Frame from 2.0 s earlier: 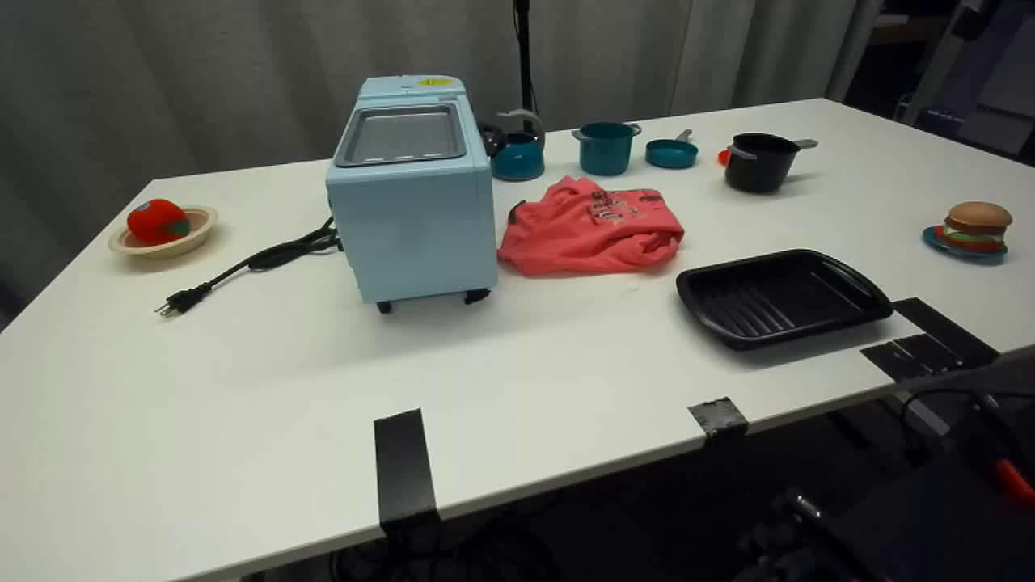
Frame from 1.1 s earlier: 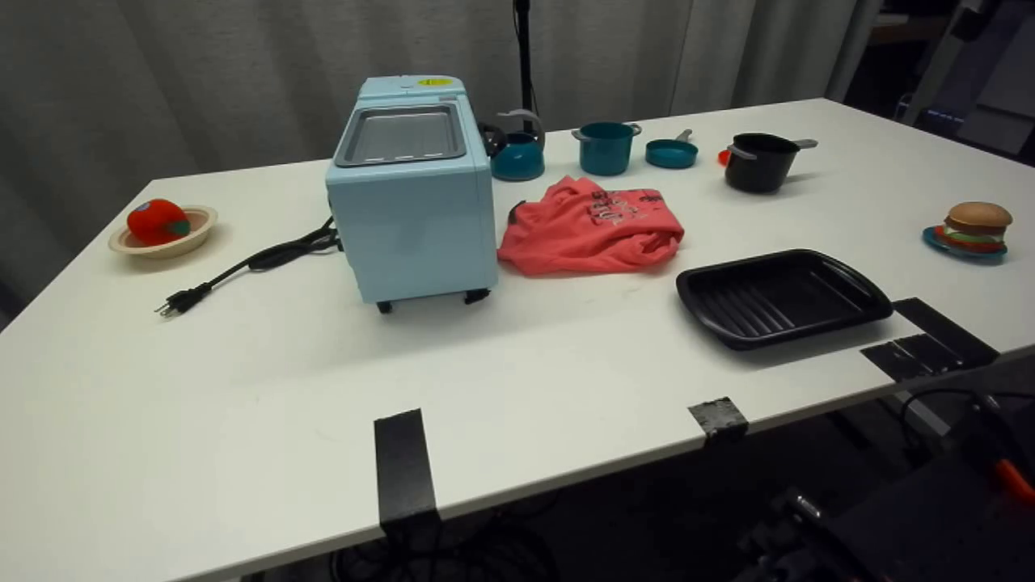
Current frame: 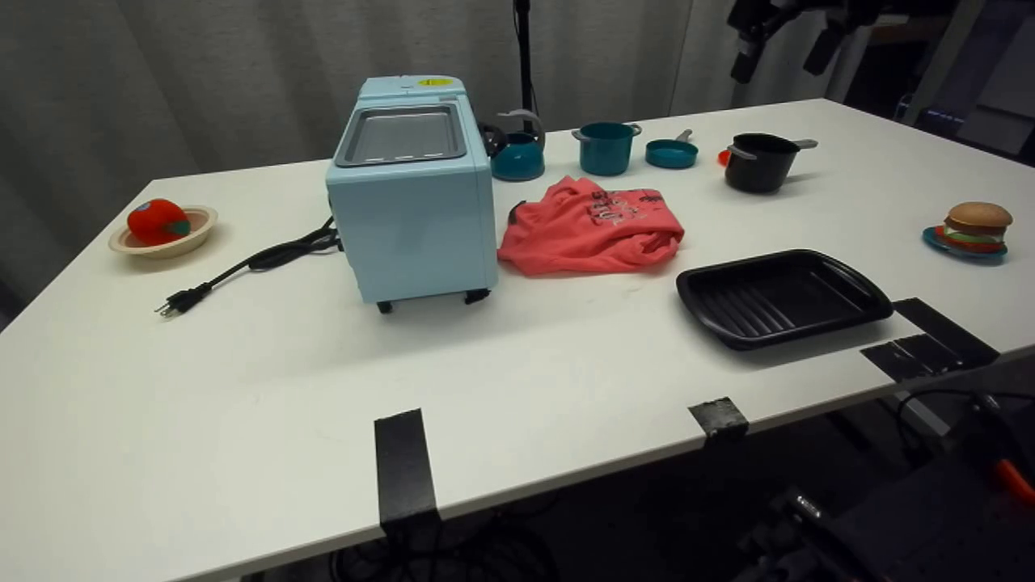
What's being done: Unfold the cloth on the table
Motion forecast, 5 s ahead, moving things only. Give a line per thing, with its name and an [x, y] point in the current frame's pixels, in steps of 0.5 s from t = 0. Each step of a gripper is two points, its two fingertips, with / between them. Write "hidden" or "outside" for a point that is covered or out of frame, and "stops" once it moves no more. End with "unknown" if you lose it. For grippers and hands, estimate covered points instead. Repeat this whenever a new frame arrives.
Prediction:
gripper: [811, 70]/[744, 79] [713, 79]/[649, 82] [701, 82]/[639, 84] [682, 99]/[619, 103] [620, 153]/[556, 163] [633, 197]/[573, 216] [624, 228]/[564, 245] [609, 236]/[552, 250] [601, 229]/[545, 241] [578, 243]/[525, 254] [559, 263]/[514, 271]

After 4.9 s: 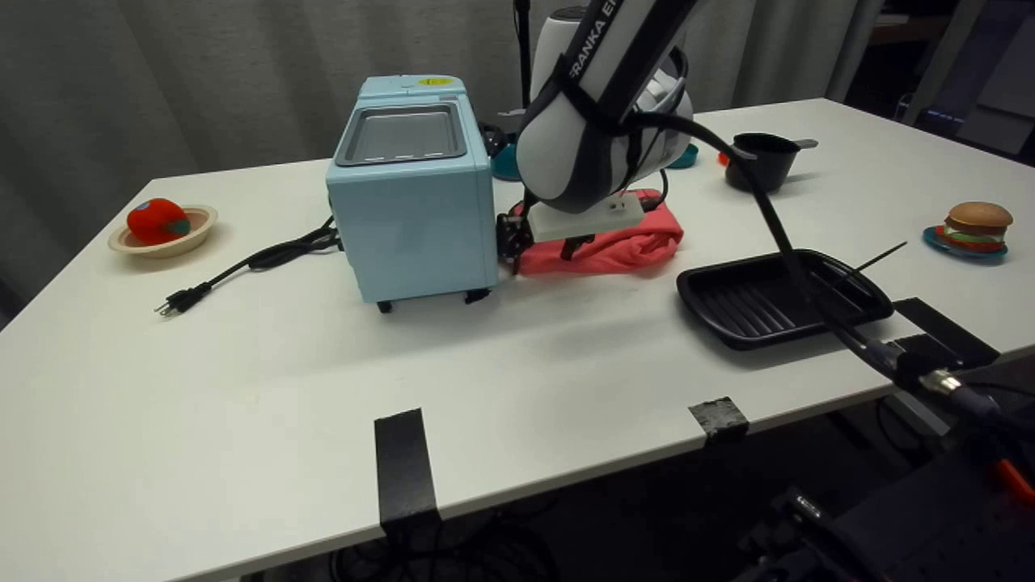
red cloth: [592, 228] [593, 229] [595, 229] [623, 217] [627, 199] [659, 194] [691, 189] [721, 193] [750, 207] [760, 214] [758, 215]
gripper: [561, 262]/[513, 271] [541, 263]/[521, 266] [547, 253]/[541, 254] [594, 214]/[588, 215] [633, 167]/[626, 167] [694, 147]/[687, 147] [774, 128]/[766, 129] [842, 138]/[834, 141] [908, 190]/[897, 194] [947, 187]/[892, 208] [921, 168]/[845, 190]

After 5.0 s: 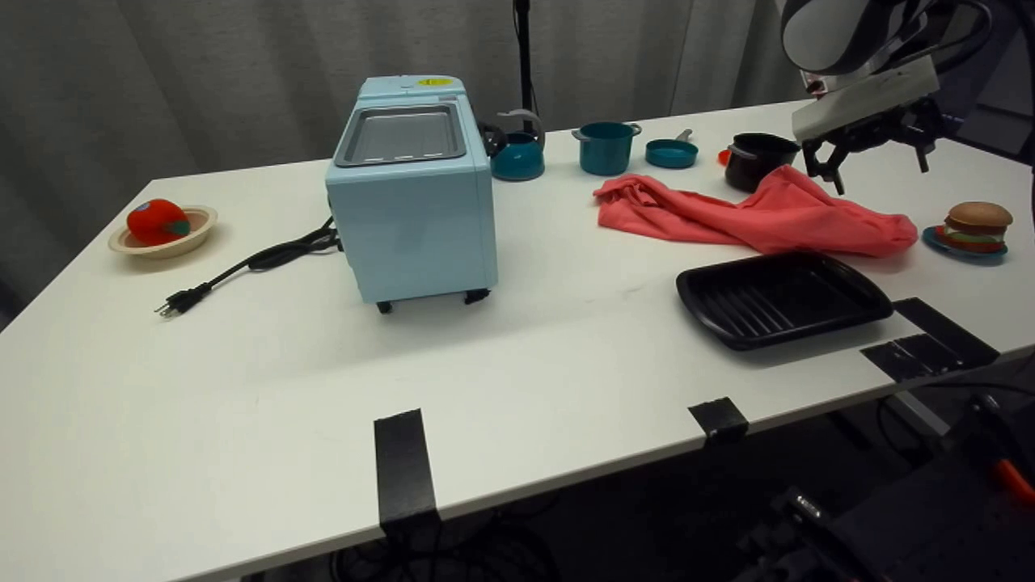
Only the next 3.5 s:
gripper: [921, 168]/[845, 190] [881, 190]/[811, 197] [871, 194]/[802, 200] [871, 194]/[802, 199] [841, 199]/[776, 198] [796, 198]/[738, 185] [763, 201]/[711, 180] [759, 202]/[708, 180]

